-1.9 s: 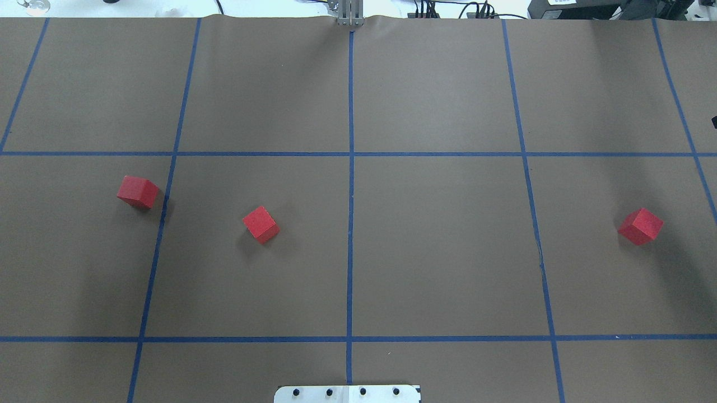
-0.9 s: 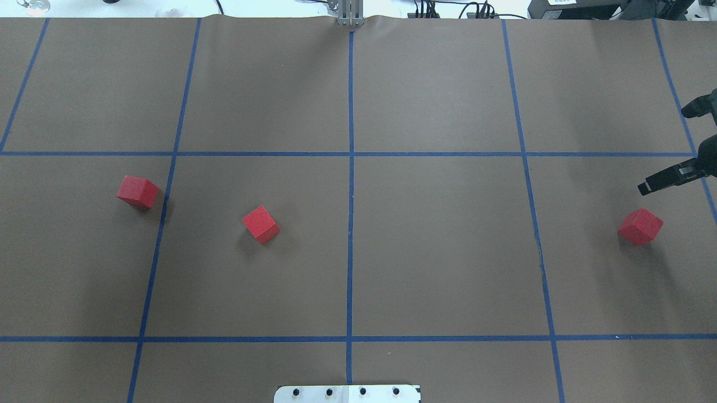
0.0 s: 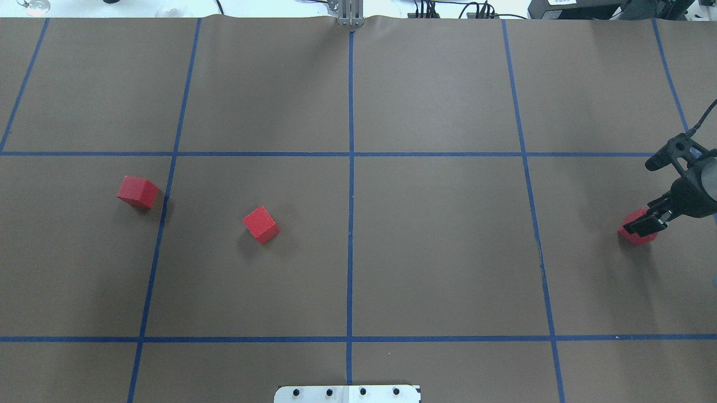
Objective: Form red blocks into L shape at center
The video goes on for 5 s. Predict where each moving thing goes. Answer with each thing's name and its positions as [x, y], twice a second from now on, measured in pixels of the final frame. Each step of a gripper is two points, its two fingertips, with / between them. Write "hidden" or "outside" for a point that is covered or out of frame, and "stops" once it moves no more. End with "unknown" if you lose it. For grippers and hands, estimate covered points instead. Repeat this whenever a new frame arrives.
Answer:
red block: [640, 226] [640, 226] [638, 224] [624, 206] [610, 188] [589, 171] [524, 162] [449, 178] [397, 190] [375, 196] [353, 202]
robot's right gripper: [629, 229]/[651, 208] [632, 231]/[653, 208] [637, 237]/[659, 210] [639, 239]/[656, 217] [631, 226]/[645, 212] [586, 177]/[607, 172] [512, 165]/[535, 166] [431, 175]/[455, 179] [367, 190]/[392, 196] [330, 192]/[354, 198] [334, 202]/[357, 206]

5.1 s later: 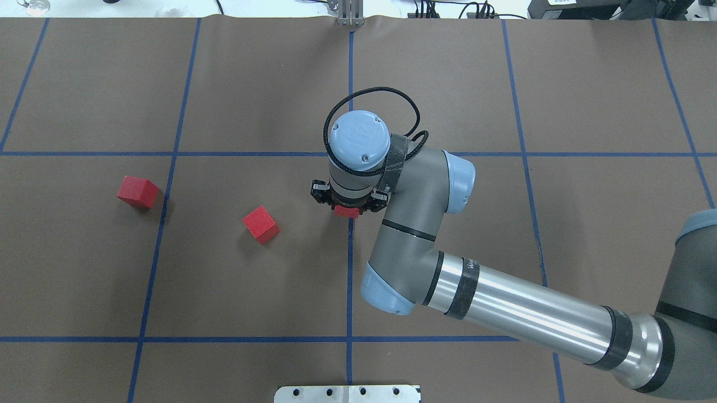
robot's left gripper: outside outside outside outside outside outside [107, 189]/[152, 165] [199, 224]/[237, 195] [225, 236]/[262, 210] [237, 235]/[272, 209] [240, 237]/[275, 212]
robot's right gripper: [336, 205]/[360, 209] [340, 212]/[364, 215] [340, 216]/[364, 218] [340, 218]/[363, 219] [338, 219]/[364, 220] [333, 202]/[376, 204] [407, 185]/[450, 188] [437, 184]/[480, 186] stops

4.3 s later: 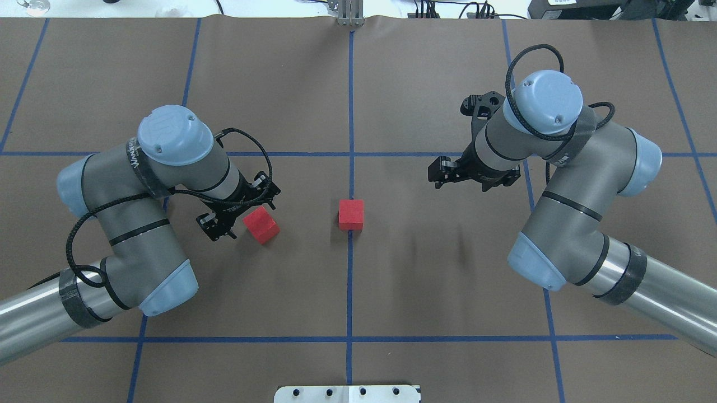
red block: [261, 224] [261, 224] [261, 224] [263, 222] [282, 202] [302, 183] [320, 170] [335, 174] [349, 179] [353, 185] [353, 185]
robot's left gripper: [235, 234]/[270, 208] [238, 237]/[273, 212] [244, 234]/[277, 211] [248, 225]/[269, 210] [259, 205]/[279, 192] [281, 177]/[304, 174] [311, 160]/[333, 161] [325, 159]/[348, 160] [338, 173]/[361, 175] [342, 180]/[364, 181] [342, 181]/[365, 183]

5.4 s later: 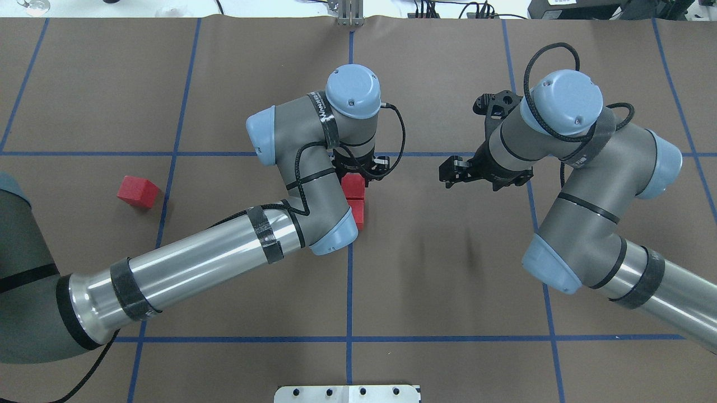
robot's left gripper: [342, 183]/[365, 184] [341, 185]/[364, 186] [340, 186]/[363, 187] [339, 187]/[362, 188] [339, 187]/[362, 188] [336, 189]/[359, 190] [332, 185]/[372, 186] [303, 184]/[345, 185] [193, 179]/[236, 181] [105, 169]/[146, 182] [102, 176]/[141, 190]

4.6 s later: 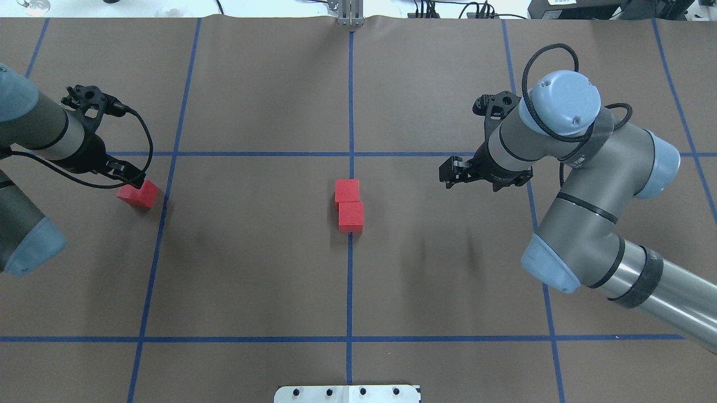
red block: [138, 191] [138, 191] [138, 191] [137, 190] [136, 187] [145, 179] [167, 164] [208, 167] [254, 177] [298, 186] [311, 191]
robot's left gripper: [100, 171]/[140, 185] [105, 176]/[143, 190] [112, 180]/[151, 192] [117, 185]/[155, 196] [125, 185]/[157, 195] [120, 170]/[144, 175] [139, 160]/[166, 153] [233, 176]/[251, 158] [281, 200]/[289, 178] [294, 196]/[297, 174] [305, 200]/[306, 178]

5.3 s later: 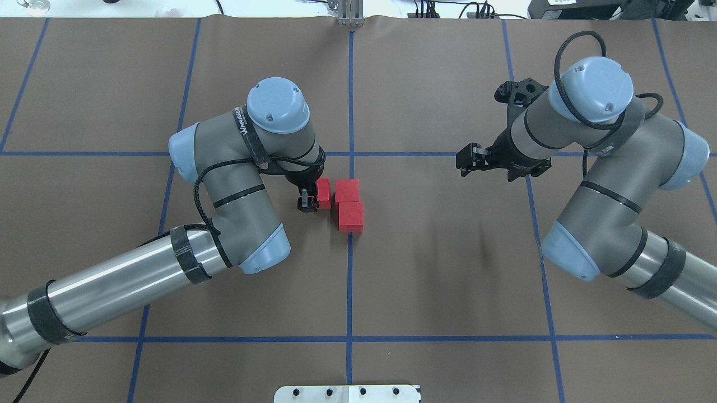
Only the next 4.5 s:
robot's left gripper: [314, 205]/[315, 183] [319, 206]/[319, 184] [320, 205]/[320, 183] [320, 206]/[320, 184] [322, 206]/[323, 184] [322, 210]/[323, 184] [324, 215]/[326, 178] [308, 204]/[313, 165] [176, 210]/[203, 170] [10, 174]/[57, 148]
robot's right gripper: [464, 173]/[507, 177] [470, 172]/[512, 177] [470, 172]/[513, 177] [471, 172]/[513, 177] [471, 172]/[513, 177] [471, 172]/[513, 177] [471, 172]/[513, 177] [478, 165]/[520, 170] [547, 142]/[590, 147] [658, 124]/[699, 127]

